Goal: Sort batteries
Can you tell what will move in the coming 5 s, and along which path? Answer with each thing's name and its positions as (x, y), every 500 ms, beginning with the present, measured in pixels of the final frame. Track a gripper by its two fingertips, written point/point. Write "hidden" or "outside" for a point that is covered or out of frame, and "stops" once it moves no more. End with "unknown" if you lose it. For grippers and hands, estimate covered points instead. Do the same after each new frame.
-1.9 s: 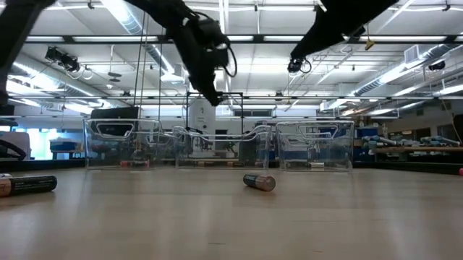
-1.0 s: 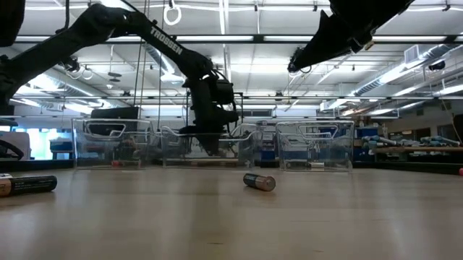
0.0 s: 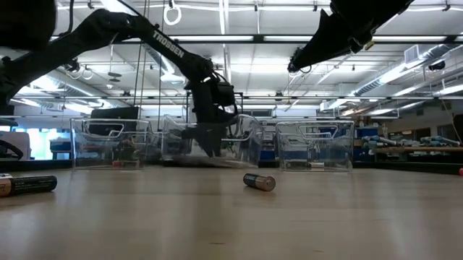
clear plastic bin: (212, 142) (217, 147) (217, 147) (217, 147) (218, 147) (219, 147) (220, 147) (214, 146) stops
black and copper battery: (214, 160) (212, 161) (212, 161) (211, 162) (209, 162) (208, 163) (206, 163) (204, 164) (206, 165) (207, 165) (213, 165)
robot's left gripper: (210, 158)/(216, 157) (224, 137)/(229, 136) (231, 120)/(234, 120) (217, 127)/(217, 126) (224, 129)/(224, 129) (227, 115)/(227, 114) (191, 131)/(191, 132) (174, 134)/(174, 134) (190, 130)/(190, 130) (224, 127)/(223, 127) (244, 135)/(244, 135)
robot's right gripper: (296, 67)/(296, 67) (297, 67)/(297, 67) (314, 70)/(314, 70) (322, 65)/(322, 65) (320, 64)/(320, 64) (322, 64)/(322, 65) (323, 65)/(323, 65) (323, 65)/(323, 65) (324, 66)/(324, 66) stops

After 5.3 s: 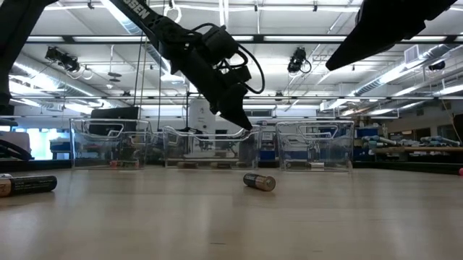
robot's left gripper: (251, 128)/(251, 129) (242, 85)/(243, 84) (206, 64)/(206, 63) stops
robot's right gripper: (328, 68)/(328, 68) (356, 98)/(356, 98) (422, 127)/(422, 126) (440, 143)/(439, 143) outside (459, 151)/(459, 150) outside (459, 155)/(459, 155) outside outside (443, 163)/(442, 163)

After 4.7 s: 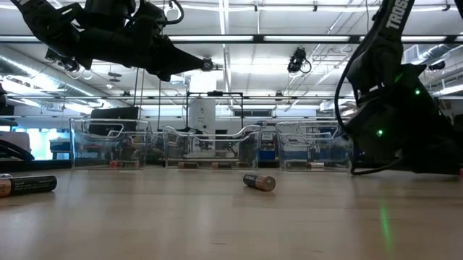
robot's right gripper: outside (455, 157)/(454, 157) (462, 166)/(462, 166) (422, 150)/(422, 150) (417, 136)/(417, 136) (458, 151)/(457, 151) outside outside outside outside outside

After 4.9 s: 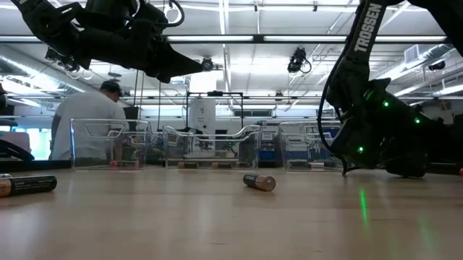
red and black battery: (462, 172) (462, 172) (462, 172) hidden hidden (432, 173) (419, 173) (411, 173) (407, 167) (373, 140) (330, 95)
robot's left gripper: (203, 68)/(203, 68) (203, 68)/(203, 68) (203, 68)/(203, 68) (203, 69)/(203, 68) (203, 69)/(203, 68) (203, 69)/(203, 68) (203, 69)/(203, 68) (203, 69)/(203, 68) (203, 71)/(203, 70) (204, 58)/(203, 57) (203, 35)/(202, 34)
robot's right gripper: outside outside outside outside (448, 154)/(447, 154) (399, 133)/(399, 133) (429, 161)/(444, 159) (416, 178)/(439, 176) (410, 180)/(426, 175) (407, 178)/(411, 176) (333, 100)/(336, 101)

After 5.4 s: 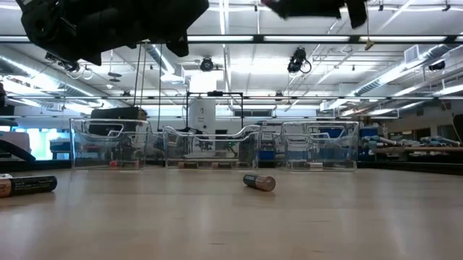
red and black battery: (271, 2) hidden hidden hidden hidden (171, 58) (154, 92) (130, 137) (126, 145) (123, 150) (119, 154)
robot's left gripper: (208, 4)/outside outside outside outside outside (200, 27)/(199, 26) (144, 89)/(145, 89) (131, 130)/(131, 130) (126, 143)/(126, 143) (124, 151)/(124, 151) (125, 151)/(125, 151)
robot's right gripper: (278, 14)/(281, 18) outside outside outside outside outside (277, 14)/(283, 19) (277, 18)/(283, 22) (279, 25)/(285, 29) (274, 30)/(279, 34) (273, 30)/(279, 34)

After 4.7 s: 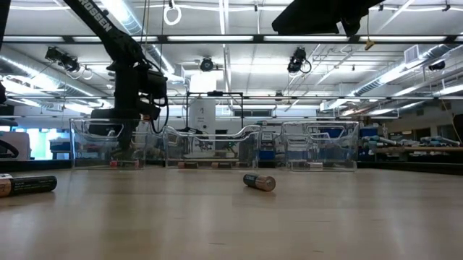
red and black battery: (123, 151) (117, 156) (111, 161) (106, 165) stops
robot's left gripper: (125, 151)/(125, 151) (126, 144)/(126, 146) (149, 89)/(149, 89) (93, 86)/(93, 85) outside outside outside outside outside outside outside
robot's right gripper: (273, 30)/(278, 34) (273, 31)/(278, 35) (267, 44)/(271, 47) (263, 50)/(267, 53) (267, 46)/(270, 50) (274, 36)/(277, 42) stops

